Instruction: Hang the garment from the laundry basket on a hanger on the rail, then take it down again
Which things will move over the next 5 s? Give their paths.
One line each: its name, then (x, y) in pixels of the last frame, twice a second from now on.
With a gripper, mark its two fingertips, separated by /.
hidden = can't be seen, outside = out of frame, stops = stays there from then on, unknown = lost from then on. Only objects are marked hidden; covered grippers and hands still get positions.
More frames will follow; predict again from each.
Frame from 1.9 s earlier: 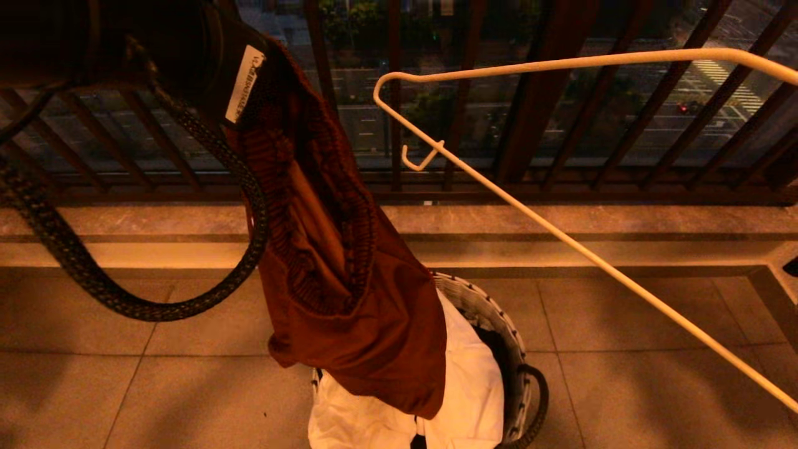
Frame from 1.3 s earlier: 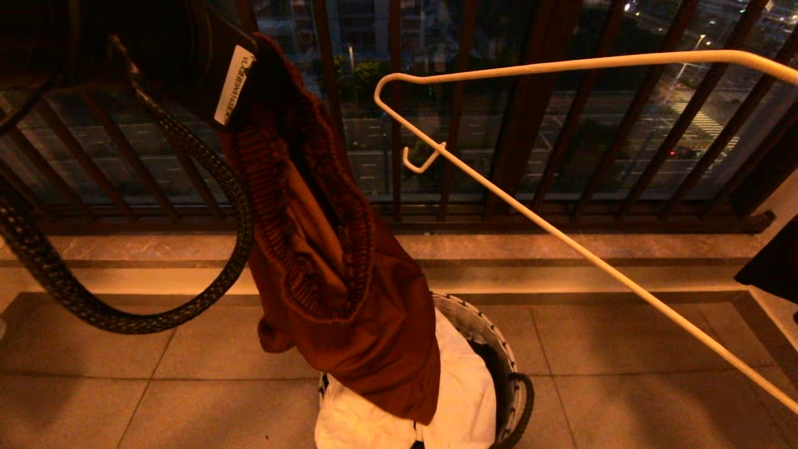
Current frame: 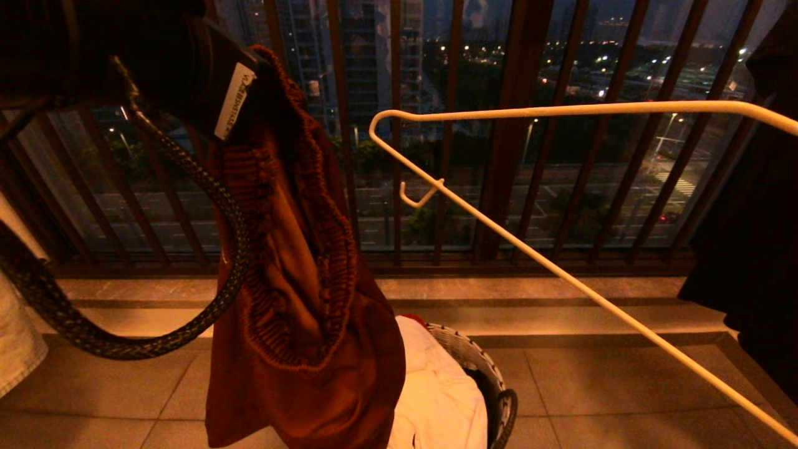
dark red shorts: (305, 289) (309, 282) (299, 277) (320, 278) (312, 282) (310, 281) (324, 275) (339, 270) (345, 263) (351, 256) (352, 251)
white wire hanger: (646, 234) (634, 268) (611, 249) (576, 231) (554, 228) (531, 223) (508, 213) (485, 204) (463, 197) (443, 188) (427, 183)
robot's left gripper: (256, 58)/(262, 62) (260, 53)/(265, 56) (281, 50)/(286, 53) (299, 52)/(304, 55) (280, 62)/(285, 65) (288, 63)/(293, 66) (322, 67)/(326, 69) (357, 76)/(362, 78) (387, 69)/(393, 71) (420, 56)/(427, 57) (446, 55)/(452, 57)
robot's right gripper: outside (751, 369)/(746, 361) (660, 320)/(657, 314) (578, 265)/(579, 261) (572, 252)/(573, 248) (543, 242)/(545, 239) (519, 235)/(521, 232) (501, 230)/(503, 228) (474, 219)/(477, 217) (461, 207)/(463, 205) (445, 198)/(448, 196)

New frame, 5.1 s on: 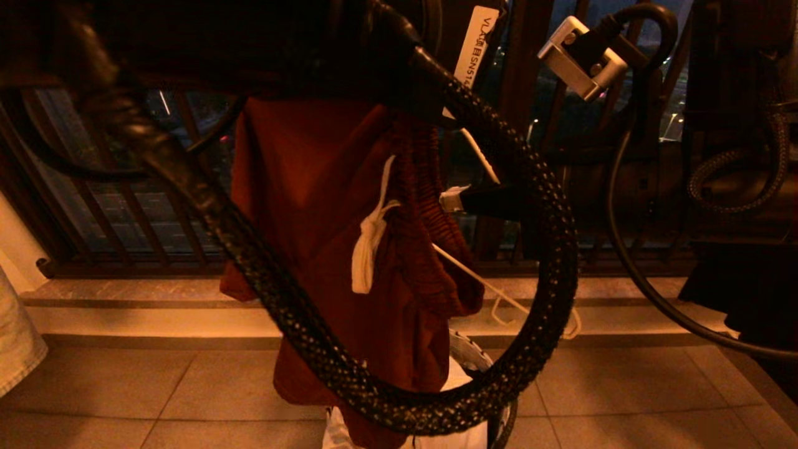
dark red shorts: (352, 249) (357, 256) (367, 273) (376, 279) (375, 279) (375, 276) (378, 257) (375, 257) (368, 260) (355, 270) (348, 278)
white wire hanger: (423, 182) (406, 184) (413, 193) (422, 198) (424, 193) (426, 187) (428, 182) (425, 183) (422, 186) (421, 195) (417, 205)
robot's left gripper: (446, 51)/(453, 53) (434, 51)/(440, 54) (445, 92)/(450, 95) (448, 101)/(452, 104) (428, 92)/(474, 119) (395, 96)/(472, 145) (298, 75)/(397, 135) (247, 75)/(297, 103) (249, 57)/(252, 59) (277, 97)/(279, 99) (292, 131)/(293, 133)
robot's right gripper: (441, 196)/(443, 194) (423, 203)/(426, 201) (427, 208)/(429, 206) (429, 209)/(431, 207) (430, 206)/(432, 204) (436, 202)/(438, 200) (439, 193)/(441, 191) (440, 193)/(442, 191) (435, 200)/(437, 198) (449, 217)/(450, 215) (450, 231)/(450, 228)

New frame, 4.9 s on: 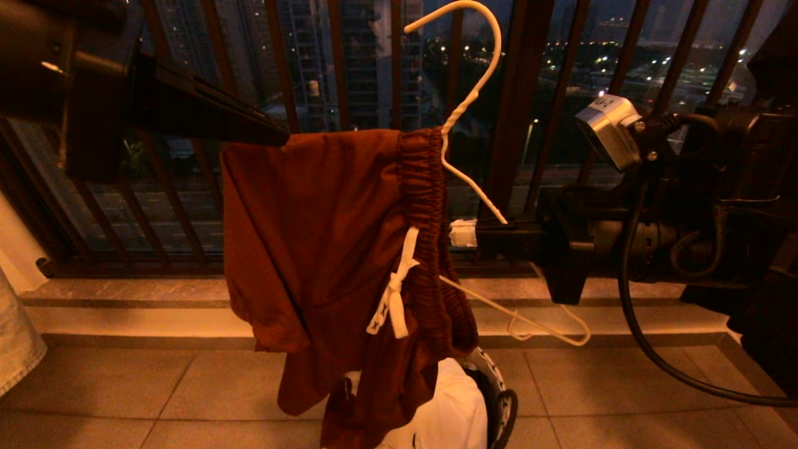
dark red shorts: (349, 277) (344, 276) (335, 271) (327, 282) (328, 282) (330, 282) (325, 283) (317, 289) (312, 298) (310, 301) (305, 307)
white wire hanger: (418, 203) (413, 202) (406, 195) (400, 205) (401, 205) (402, 203) (400, 203) (395, 207) (391, 214) (390, 215) (390, 220)
robot's left gripper: (284, 127)/(285, 130) (299, 104)/(314, 137) (311, 73)/(339, 134) (325, 84)/(356, 154) (343, 105)/(374, 176) (353, 122)/(384, 192) (355, 136)/(383, 206) (355, 153)/(377, 226) (351, 162)/(370, 237) (354, 177)/(365, 220) (358, 192)/(360, 201)
robot's right gripper: (450, 229)/(450, 226) (449, 236)/(449, 233) (442, 226)/(442, 223) (441, 235)/(442, 232) (443, 235)/(443, 232) (443, 233)/(443, 230) (443, 234)/(443, 230) (443, 243)/(443, 240) (445, 245)/(445, 241) (447, 242)/(446, 238) (447, 238)/(446, 234)

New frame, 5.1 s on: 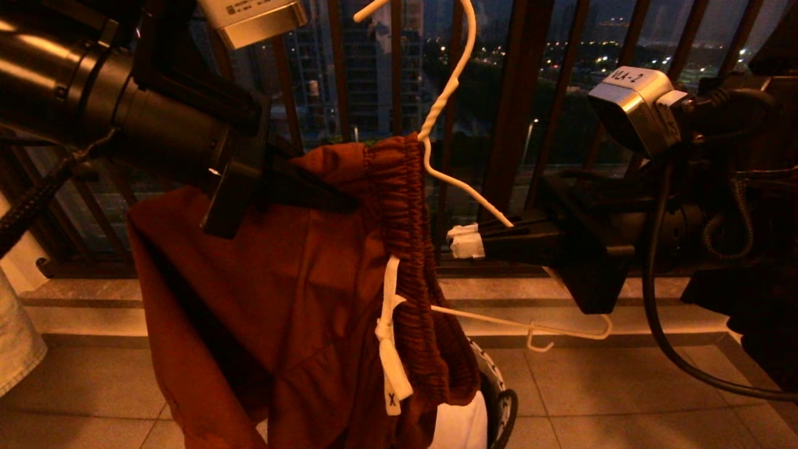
dark red shorts: (303, 309) (303, 310) (298, 307) (294, 306) (301, 297) (314, 286) (310, 283) (303, 276) (308, 268) (313, 262) (314, 253)
white wire hanger: (390, 222) (387, 220) (378, 209) (372, 203) (372, 189) (378, 172) (376, 167) (373, 158) (379, 145) (384, 136) (386, 127)
robot's left gripper: (358, 192)/(360, 200) (359, 191)/(361, 199) (358, 189)/(360, 196) (356, 186)/(358, 193) (360, 164)/(363, 170) (366, 161)/(369, 165) (363, 153)/(366, 157) (357, 141)/(360, 145) (362, 128)/(366, 133) (365, 122)/(369, 127) (367, 105)/(371, 110)
robot's right gripper: (447, 237)/(446, 234) (450, 251)/(445, 219) (451, 249)/(449, 196) (464, 198)/(470, 160) (561, 143)/(556, 130) (678, 167)/(678, 167) (650, 265)/(650, 265) (588, 268)/(588, 269) (545, 288)/(545, 288) (526, 270)/(533, 287) (522, 255)/(534, 292)

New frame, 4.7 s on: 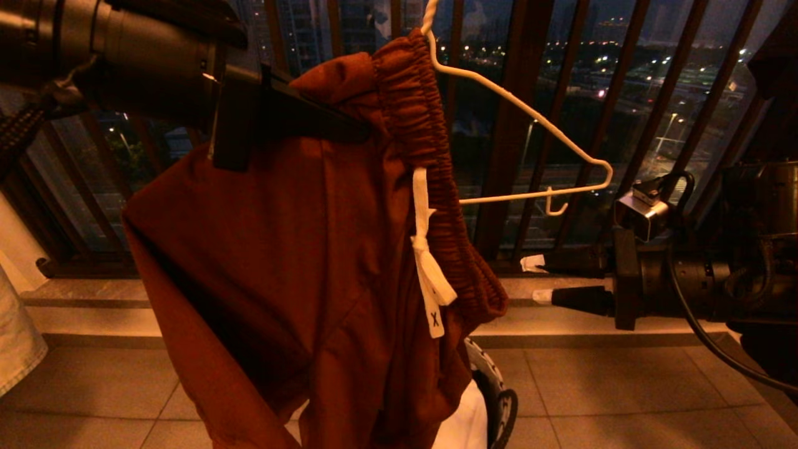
dark red shorts: (312, 261) (315, 247) (319, 242) (319, 234) (315, 231) (311, 230) (311, 240) (316, 253) (327, 265) (342, 272) (357, 275)
white wire hanger: (384, 135) (388, 121) (391, 111) (394, 105) (393, 103) (387, 100) (375, 111) (367, 133) (366, 153) (370, 165) (379, 170)
robot's left gripper: (365, 118)/(369, 123) (366, 102)/(370, 107) (366, 88)/(370, 93) (367, 77)/(371, 82) (366, 74)/(370, 79) (359, 66)/(363, 71) (350, 72)/(353, 77) (348, 101)/(351, 106) (350, 131)/(354, 136) (352, 146)/(355, 151) (356, 155)/(359, 160)
robot's right gripper: (524, 264)/(534, 292) (519, 236)/(530, 282) (502, 239)/(517, 290) (490, 253)/(509, 303) (484, 269)/(497, 297) (493, 273)/(493, 274) (520, 247)/(520, 248) (548, 230)/(549, 231) (566, 214)/(566, 215) (579, 192)/(579, 193) (595, 173)/(595, 174)

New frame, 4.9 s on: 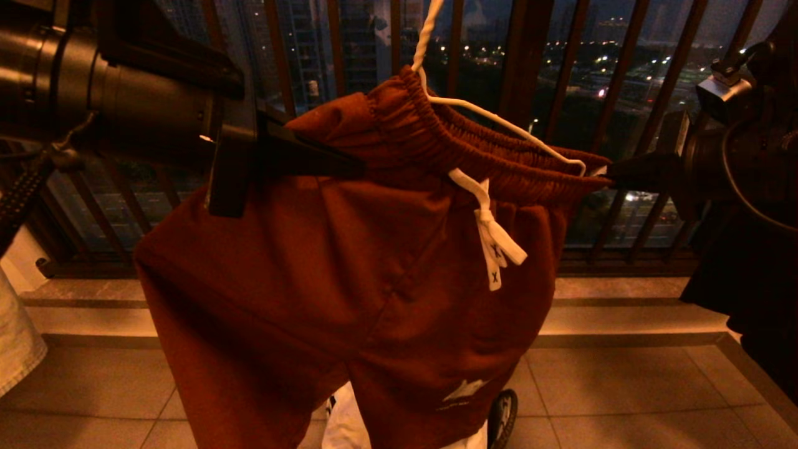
dark red shorts: (355, 274) (370, 279) (393, 285) (415, 289) (431, 287) (439, 290) (448, 297) (448, 304) (446, 301) stops
white wire hanger: (378, 168) (387, 177) (402, 187) (414, 199) (417, 210) (421, 220) (428, 234) (426, 247) (418, 257) (420, 260) (431, 260)
robot's left gripper: (356, 153)/(359, 159) (357, 167)/(360, 173) (372, 184)/(376, 190) (384, 196)/(388, 201) (388, 215)/(392, 220) (390, 224)/(394, 229) (396, 239)/(400, 244) (388, 240)/(392, 245) (376, 256)/(380, 260) (380, 260)/(384, 264) (394, 249)/(398, 254)
robot's right gripper: (593, 175)/(594, 176) (605, 136)/(606, 137) (610, 121)/(611, 122) (598, 117)/(599, 117) (602, 95)/(603, 95) (585, 93)/(586, 94) (558, 94)/(560, 94) (581, 119)/(583, 119) (584, 117)/(586, 117) (555, 113)/(557, 113) (490, 137)/(492, 137)

